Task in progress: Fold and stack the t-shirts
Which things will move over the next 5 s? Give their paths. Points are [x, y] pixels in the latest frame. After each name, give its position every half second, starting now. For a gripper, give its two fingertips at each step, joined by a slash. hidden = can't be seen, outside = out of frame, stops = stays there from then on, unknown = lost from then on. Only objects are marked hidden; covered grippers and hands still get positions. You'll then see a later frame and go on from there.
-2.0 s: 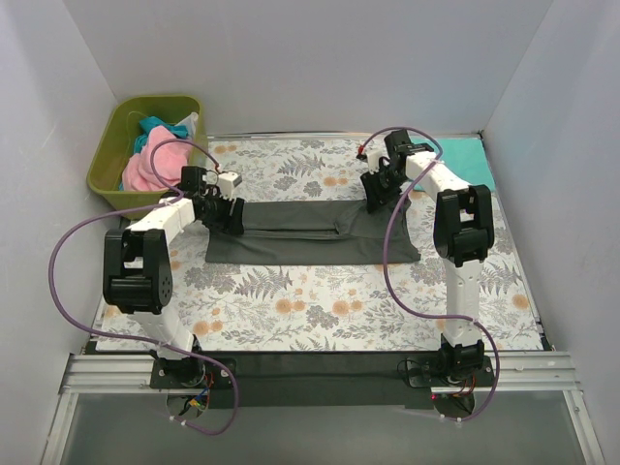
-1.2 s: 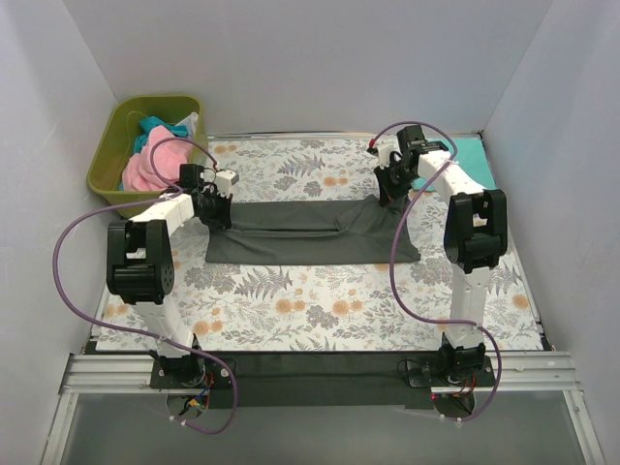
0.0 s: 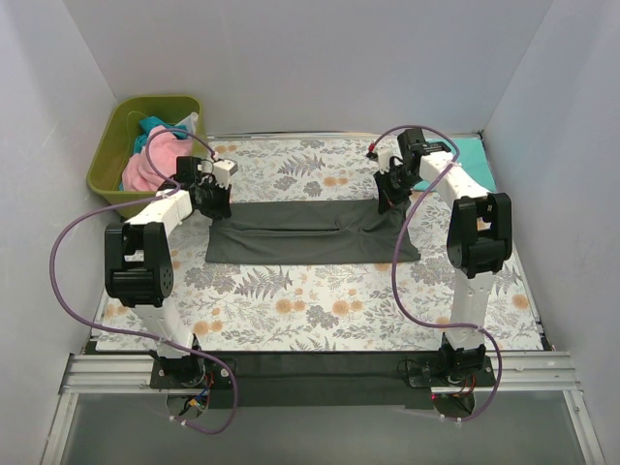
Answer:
dark grey t-shirt: [312, 233] [312, 233] [312, 233] [312, 232] [311, 231] [304, 245] [304, 245] [302, 243] [312, 244] stops
robot's left gripper: [229, 214]/[231, 215] [236, 210]/[241, 212] [234, 213]/[241, 215] [233, 218]/[240, 220] [228, 233]/[231, 234] [228, 263]/[232, 266] [246, 227]/[249, 229] [245, 254]/[247, 256] [276, 276]/[278, 279] [287, 247]/[290, 250] [287, 266]/[290, 269]
robot's right gripper: [380, 212]/[381, 212] [377, 208]/[378, 207] [369, 243]/[374, 238] [373, 229]/[378, 226] [373, 223]/[379, 219] [357, 202]/[365, 195] [380, 209]/[385, 206] [373, 202]/[377, 200] [363, 183]/[370, 178] [361, 170]/[365, 168] [358, 175]/[360, 174]

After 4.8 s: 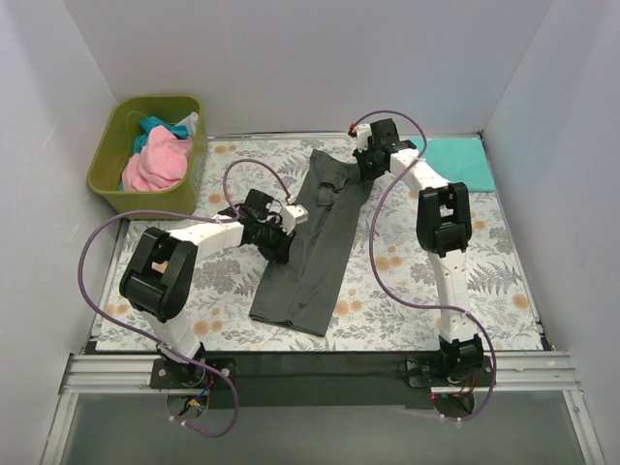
dark grey t-shirt: [315, 244] [314, 247] [314, 247] [314, 247] [316, 241] [318, 236] [318, 236] [318, 236] [318, 237] [318, 239] [319, 230]
robot's left gripper: [287, 259]/[289, 262] [292, 273]/[295, 276] [292, 267]/[297, 270] [288, 272]/[294, 276] [287, 276]/[293, 279] [292, 262]/[299, 269] [275, 297]/[277, 313] [276, 308]/[274, 325] [280, 312]/[278, 327] [278, 320]/[278, 323] [281, 301]/[281, 304]
robot's right gripper: [361, 180]/[363, 179] [347, 173]/[352, 169] [347, 148]/[353, 144] [344, 193]/[347, 191] [342, 184]/[346, 182] [335, 181]/[354, 168] [343, 286]/[346, 268] [345, 317]/[344, 299] [344, 326]/[342, 310] [341, 325]/[341, 324] [347, 305]/[347, 304]

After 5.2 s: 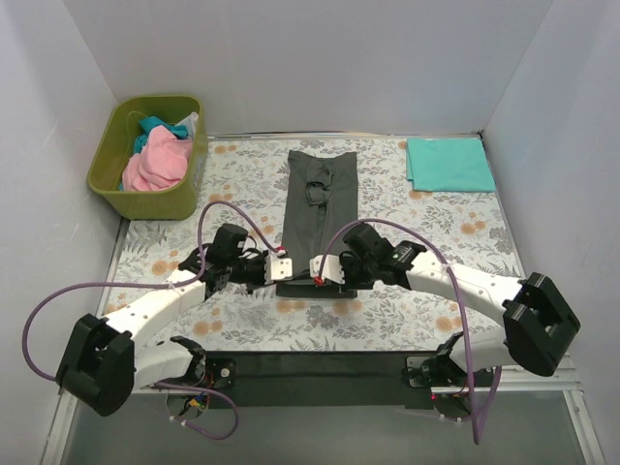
dark grey t-shirt: [320, 226] [320, 219] [321, 211] [321, 211] [321, 210] [321, 209] [322, 207] [322, 207] [322, 207] [322, 207] [320, 222]
robot's left gripper: [282, 279]/[282, 282] [286, 245]/[286, 248] [289, 217]/[290, 220] [289, 209]/[291, 216] [280, 185]/[285, 194] [293, 220]/[296, 222] [291, 209]/[297, 213] [280, 241]/[284, 257] [291, 249]/[292, 266] [290, 255]/[290, 261] [291, 268]/[291, 271]
robot's right gripper: [347, 281]/[347, 280] [349, 249]/[349, 248] [349, 219]/[349, 218] [350, 219]/[351, 208] [347, 184]/[350, 177] [339, 221]/[341, 219] [343, 210]/[349, 203] [348, 265]/[350, 251] [354, 263]/[355, 251] [355, 260]/[355, 257] [354, 270]/[354, 269]

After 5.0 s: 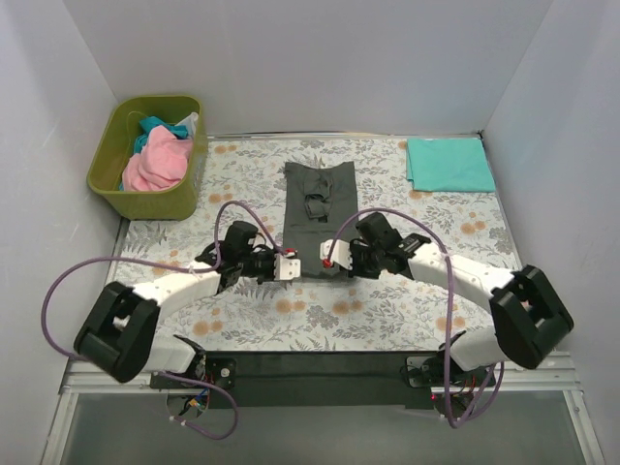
dark grey t-shirt: [320, 222] [316, 256] [314, 247] [315, 233] [316, 259] [317, 297] [315, 308] [314, 311] [314, 311] [314, 310] [313, 305]
robot's left gripper: [291, 268]/[291, 271] [280, 296]/[280, 299] [275, 255]/[276, 258] [283, 200]/[284, 203] [286, 202]/[287, 204] [282, 266]/[282, 268] [282, 255]/[285, 269] [309, 271]/[311, 286] [314, 283]/[316, 295] [316, 284]/[317, 287] [315, 269]/[315, 272]
robot's right gripper: [354, 270]/[354, 270] [361, 295]/[361, 294] [357, 259]/[356, 258] [354, 212]/[354, 211] [348, 203]/[348, 203] [352, 264]/[352, 263] [349, 251]/[352, 241] [319, 258]/[320, 255] [314, 276]/[315, 273] [313, 276]/[314, 275] [313, 280]/[313, 280]

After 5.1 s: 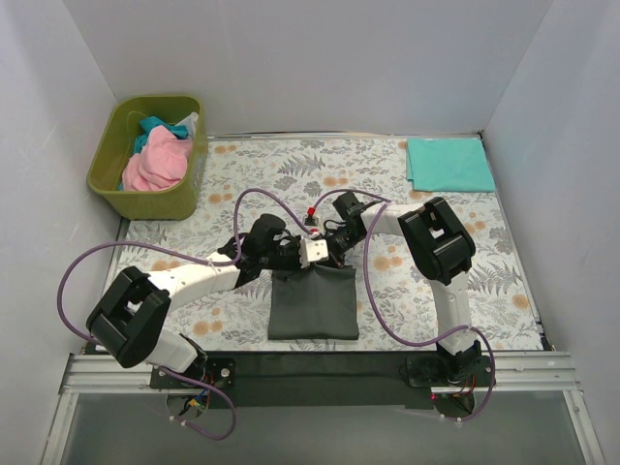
dark grey t-shirt: [313, 303] [313, 301] [312, 297] [311, 293] [311, 291] [311, 289] [312, 287] [312, 280] [311, 267] [311, 257] [312, 259]
robot's left gripper: [314, 264]/[314, 267] [311, 266]/[312, 269] [312, 262]/[312, 265] [310, 256]/[310, 259] [300, 217]/[306, 233] [277, 239]/[285, 249] [276, 251]/[282, 257] [273, 252]/[274, 253] [274, 236]/[275, 237] [269, 209]/[278, 214] [300, 269]/[304, 266]
robot's right gripper: [313, 280]/[313, 280] [315, 270]/[316, 269] [316, 265]/[316, 264] [318, 266]/[319, 265] [355, 220]/[361, 214] [340, 248]/[346, 243] [341, 255]/[342, 253] [341, 245]/[341, 245] [338, 231]/[339, 231] [334, 212]/[341, 205] [316, 274]/[318, 273]

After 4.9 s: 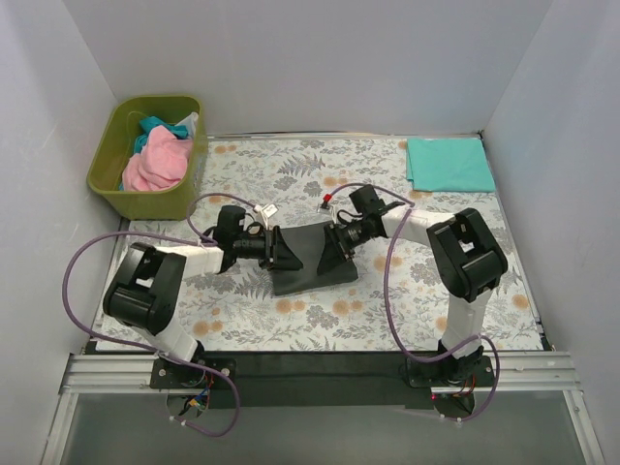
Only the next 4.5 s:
dark grey t-shirt: [312, 259] [311, 260] [309, 257] [305, 252] [307, 247] stops
robot's left gripper: [299, 267]/[303, 264] [287, 274]/[290, 270] [295, 275]/[298, 272] [285, 276]/[288, 272] [303, 256]/[305, 254] [307, 258]/[313, 255] [338, 211]/[347, 214] [331, 222]/[340, 225] [338, 212]/[352, 215] [336, 220]/[343, 222]
robot's right gripper: [316, 271]/[318, 270] [322, 282]/[324, 283] [327, 274]/[329, 273] [331, 287]/[332, 287] [331, 246]/[333, 245] [364, 234]/[371, 235] [375, 239]/[385, 241] stops

